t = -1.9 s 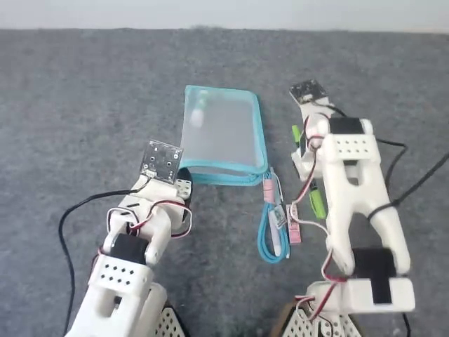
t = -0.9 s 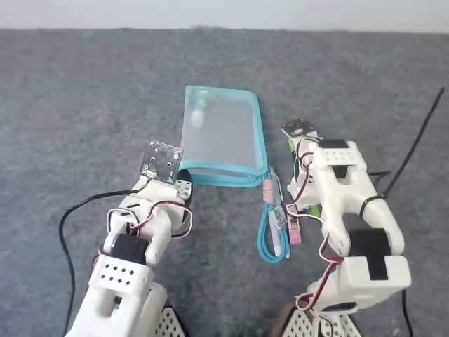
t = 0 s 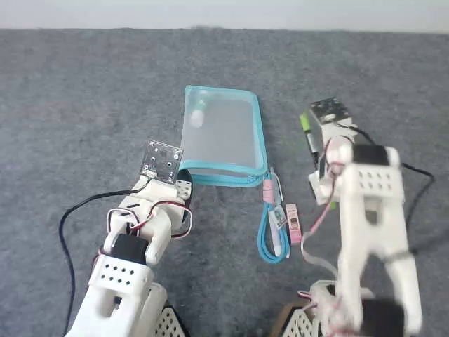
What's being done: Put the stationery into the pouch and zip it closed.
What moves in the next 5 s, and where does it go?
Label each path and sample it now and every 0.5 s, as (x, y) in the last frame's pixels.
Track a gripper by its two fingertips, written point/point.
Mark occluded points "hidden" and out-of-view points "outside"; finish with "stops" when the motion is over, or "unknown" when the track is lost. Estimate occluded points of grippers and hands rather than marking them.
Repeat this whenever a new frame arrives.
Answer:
green and black pen: (319, 162) (261, 199) (261, 201) (239, 175) (217, 148) (214, 127) (215, 122) stops
green and white glue stick: (199, 109) (199, 109) (199, 109) hidden hidden hidden (189, 109) stops
right gripper: (319, 173)/(327, 170) (267, 210)/(274, 204) (267, 212)/(274, 206) (242, 185)/(249, 180) (217, 159)/(224, 154) (225, 160)/(237, 154) (262, 183)/(278, 176) (270, 209)/(284, 202) (278, 215)/(292, 209) (285, 217)/(299, 212) (289, 217)/(305, 212)

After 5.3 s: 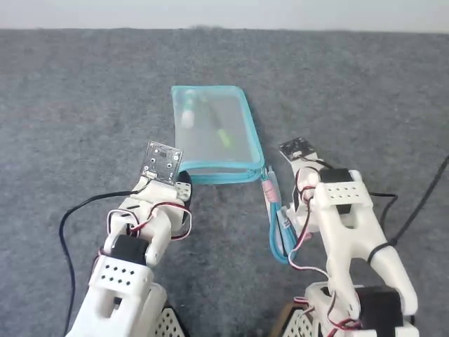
translucent blue zipper pouch: (215, 135) (215, 135) (215, 135) (215, 135) (215, 135) (214, 133) (211, 130) (208, 129) (207, 130) (209, 133) (211, 134)
green and black pen: (215, 122) (215, 122) (215, 122) (215, 122) (215, 122) hidden hidden hidden (206, 117) hidden (210, 120)
small pink box: (302, 223) (301, 223) (290, 219) (265, 207) (240, 196) hidden hidden hidden hidden hidden (221, 146)
green and white glue stick: (189, 109) (189, 109) (189, 109) (189, 109) (189, 109) (186, 110) (181, 111) (177, 111) (175, 111) (180, 110) (186, 110)
left gripper: (182, 170)/(186, 171) (182, 170)/(186, 171) (182, 170)/(186, 171) (182, 170)/(186, 171) (182, 170)/(186, 171) (185, 169)/(190, 171) (192, 169)/(196, 171) (194, 169)/(198, 171) (191, 169)/(195, 171) stops
right gripper: (292, 218)/(308, 213) (292, 220)/(306, 216) (283, 218)/(295, 213) (259, 209)/(270, 203) (235, 200)/(244, 192) (225, 183)/(234, 176) (224, 163)/(234, 157) (230, 157)/(240, 152) (233, 159)/(243, 153) (222, 159)/(232, 152) (218, 148)/(234, 140)

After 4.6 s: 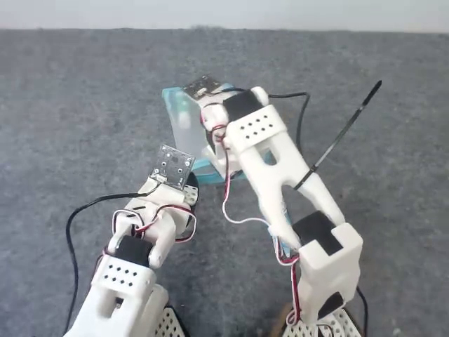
translucent blue zipper pouch: (210, 133) (211, 134) (192, 134) (202, 141) (176, 131) (176, 131) (180, 129) stops
green and black pen: hidden (210, 120) (201, 124) (214, 128) (180, 115) stops
small pink box: hidden (221, 146) (201, 138) (210, 122) (168, 108) stops
light blue pen: (280, 212) (280, 212) (280, 212) (280, 212) (280, 212) (280, 212) (280, 212) (281, 212) (282, 212) (282, 212) (290, 209)
green and white glue stick: (183, 110) (187, 110) (178, 108) (192, 112) (149, 107) stops
left gripper: (189, 171)/(194, 173) (190, 171)/(194, 173) (147, 161)/(152, 162) (148, 164)/(153, 165) (140, 163)/(145, 164) (140, 163)/(145, 164) (146, 163)/(151, 164) stops
right gripper: (217, 157)/(229, 150) (218, 146)/(235, 138) (268, 198)/(283, 190) (280, 208)/(295, 200) (279, 223)/(293, 216) (279, 229)/(293, 222) (274, 225)/(289, 218) (276, 227)/(289, 221) (279, 229)/(290, 224) (280, 228)/(288, 225) (292, 223)/(300, 220)

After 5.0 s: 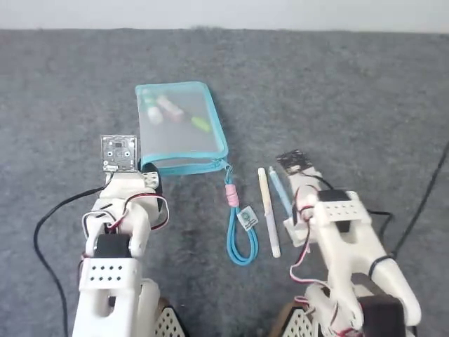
translucent blue zipper pouch: (180, 129) (182, 129) (184, 129) (195, 130) (213, 133) (208, 133) (198, 132) (178, 128) (174, 127) (176, 127) (182, 127)
green and black pen: (182, 114) (184, 113) (185, 113) hidden hidden hidden (196, 114) (180, 113) (176, 112) (177, 112) (183, 112)
small pink box: (170, 107) (171, 107) (172, 107) hidden hidden hidden (181, 107) (165, 105) (161, 104) (162, 104) (168, 104)
light blue pen: (290, 209) (264, 201) (238, 193) (222, 178) (214, 158) (201, 148) (186, 141) (170, 132) (167, 130) (170, 129) (176, 130)
green and white glue stick: (151, 107) (152, 107) (153, 107) (165, 109) (183, 111) (177, 110) (165, 108) (148, 106) (144, 106) (145, 106) (150, 106)
left gripper: (146, 163)/(151, 164) (149, 163)/(154, 163) (152, 162)/(157, 163) (167, 166)/(172, 167) (190, 173)/(194, 175) (184, 171)/(188, 173) (171, 167)/(176, 169) (145, 160)/(150, 160) (140, 158)/(145, 159) (143, 158)/(148, 159) (150, 160)/(155, 161)
right gripper: (292, 223)/(300, 220) (269, 215)/(276, 211) (247, 207)/(253, 202) (232, 190)/(239, 184) (221, 167)/(229, 162) (233, 168)/(244, 162) (251, 176)/(266, 169) (257, 213)/(272, 205) (264, 227)/(276, 220) (274, 226)/(282, 221) (278, 221)/(285, 216)

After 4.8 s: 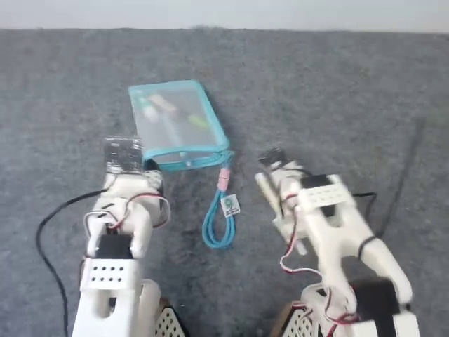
translucent blue zipper pouch: (178, 126) (187, 129) (195, 131) (203, 133) (203, 133) (203, 133) (203, 133) (198, 129) (198, 130) (208, 133) (207, 133)
green and black pen: (180, 112) (188, 114) (196, 116) (204, 118) (204, 118) (204, 118) (203, 118) (196, 114) hidden (209, 118) (207, 117)
small pink box: (163, 104) (174, 105) (184, 106) (194, 107) (194, 107) (194, 107) (193, 107) (185, 107) (180, 107) (189, 107) (187, 106)
light blue pen: (173, 129) (181, 132) (189, 135) (198, 138) (198, 138) (198, 138) (198, 137) (194, 134) (194, 135) (201, 136) (199, 134)
cream pastel pen: (281, 214) (267, 205) (254, 196) (240, 187) (243, 197) (244, 200) (241, 196) (225, 162) (212, 151) (216, 141) (214, 135)
green and white glue stick: (146, 106) (156, 107) (167, 107) (177, 108) (177, 108) (177, 108) (177, 108) (168, 111) (165, 113) (173, 112) (171, 112)
left gripper: (147, 159)/(152, 159) (156, 162)/(161, 163) (165, 165)/(170, 167) (175, 168)/(179, 171) (175, 168)/(179, 171) (175, 168)/(179, 171) (176, 169)/(180, 171) (182, 170)/(186, 172) (188, 172)/(192, 174) stops
right gripper: (282, 224)/(290, 219) (271, 217)/(279, 211) (260, 209)/(267, 203) (249, 202)/(256, 195) (252, 209)/(259, 201) (253, 211)/(259, 204) (249, 206)/(255, 199) (229, 171)/(236, 165) (212, 158)/(222, 151) (224, 132)/(240, 124) (239, 142)/(257, 134)

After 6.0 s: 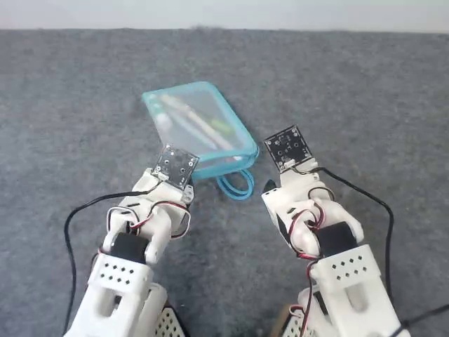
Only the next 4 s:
translucent blue zipper pouch: (200, 131) (193, 130) (186, 129) (182, 126) (179, 125) (204, 140) (230, 155) (250, 166) (251, 162)
green and black pen: (202, 116) (196, 116) (191, 116) (187, 114) (181, 114) (212, 131) (242, 147) (267, 159) (266, 156)
small pink box: (175, 104) (175, 104) (175, 104) (170, 103) (164, 106) (203, 119) (242, 132) (274, 142) (273, 140)
light blue pen: (192, 131) (185, 128) (179, 126) (175, 125) (173, 126) (200, 139) (228, 153) (251, 163) (251, 160)
cream pastel pen: (207, 128) (199, 127) (193, 126) (189, 124) (187, 125) (215, 140) (243, 156) (265, 168) (265, 163)
green and white glue stick: (159, 114) (157, 111) (154, 109) (149, 109) (143, 113) (182, 121) (221, 130) (252, 136) (251, 133)
left gripper: (185, 167)/(189, 169) (163, 159)/(167, 160) (145, 152)/(149, 153) (145, 152)/(149, 153) (147, 153)/(152, 154) (157, 158)/(162, 159) (168, 162)/(173, 164) (177, 166)/(182, 168) (180, 167)/(184, 169)
right gripper: (269, 180)/(284, 175) (253, 173)/(268, 168) (235, 166)/(250, 160) (219, 155)/(231, 150) (227, 151)/(233, 148) (218, 170)/(224, 167) (209, 189)/(214, 185) (202, 201)/(207, 196) (210, 197)/(230, 178)

